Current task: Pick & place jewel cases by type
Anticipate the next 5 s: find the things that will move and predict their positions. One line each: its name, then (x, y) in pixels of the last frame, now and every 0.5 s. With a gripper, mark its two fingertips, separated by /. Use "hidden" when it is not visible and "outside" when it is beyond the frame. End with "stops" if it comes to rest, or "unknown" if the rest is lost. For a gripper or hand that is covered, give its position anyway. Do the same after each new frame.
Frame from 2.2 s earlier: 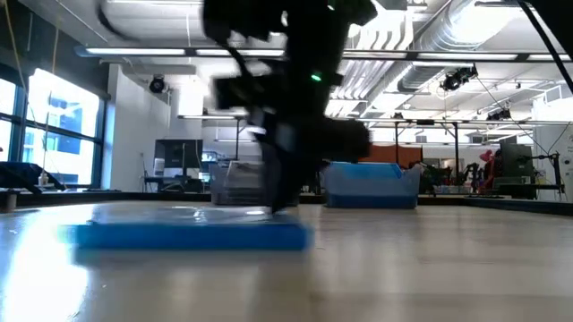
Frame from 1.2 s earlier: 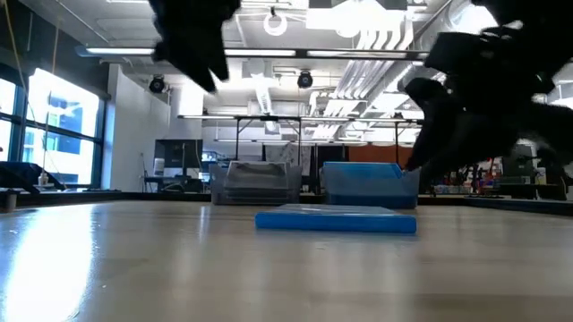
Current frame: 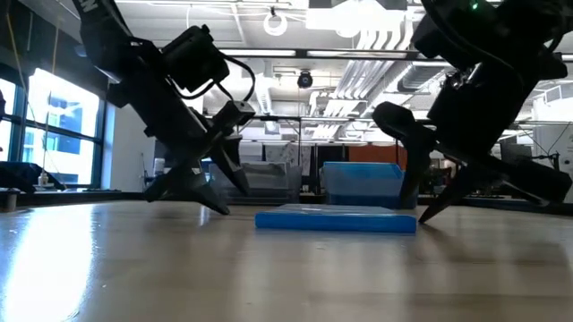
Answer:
blue translucent jewel case: (336, 218) (329, 217) (321, 216) (311, 214) (314, 201) (332, 172) (345, 133) (367, 58) (381, 88) (372, 121) (362, 149)
robot's left gripper: (225, 217)/(246, 200) (269, 226)/(289, 205) (292, 224)/(312, 203) (289, 227)/(310, 205) (289, 228)/(310, 205) (289, 224)/(308, 200) (302, 187)/(312, 164) (311, 106)/(314, 84) (253, 109)/(263, 99) (242, 110)/(254, 101) (235, 115)/(246, 107)
robot's right gripper: (423, 224)/(403, 212) (408, 234)/(389, 222) (390, 224)/(372, 210) (379, 212)/(361, 198) (348, 199)/(336, 182) (357, 194)/(354, 189) (367, 148)/(367, 145) (387, 59)/(387, 58) (401, 111)/(401, 110) (391, 131)/(390, 131) (381, 145)/(380, 145)

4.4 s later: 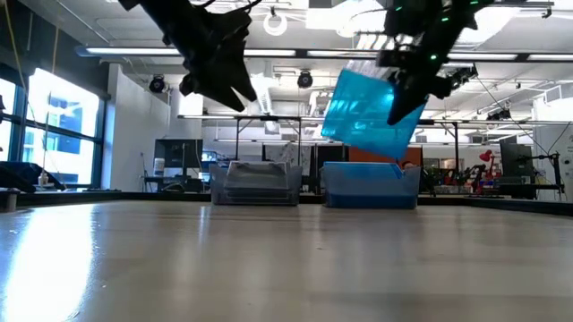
blue translucent jewel case: (374, 114) (362, 148) (364, 153) (365, 159) (365, 172) stops
robot's left gripper: (243, 111)/(254, 102) (237, 114)/(248, 105) (234, 116)/(246, 107) (234, 116)/(246, 107) (203, 104)/(215, 100) (165, 51)/(168, 37) (154, 54)/(146, 36) (154, 96)/(150, 85) (148, 94)/(134, 81) stops
robot's right gripper: (390, 124)/(389, 124) (381, 147)/(381, 147) (385, 136)/(382, 135) (389, 129)/(385, 127) (420, 99)/(418, 96) (427, 10)/(423, 15) (491, 13)/(477, 21) (461, 56)/(452, 63) stops

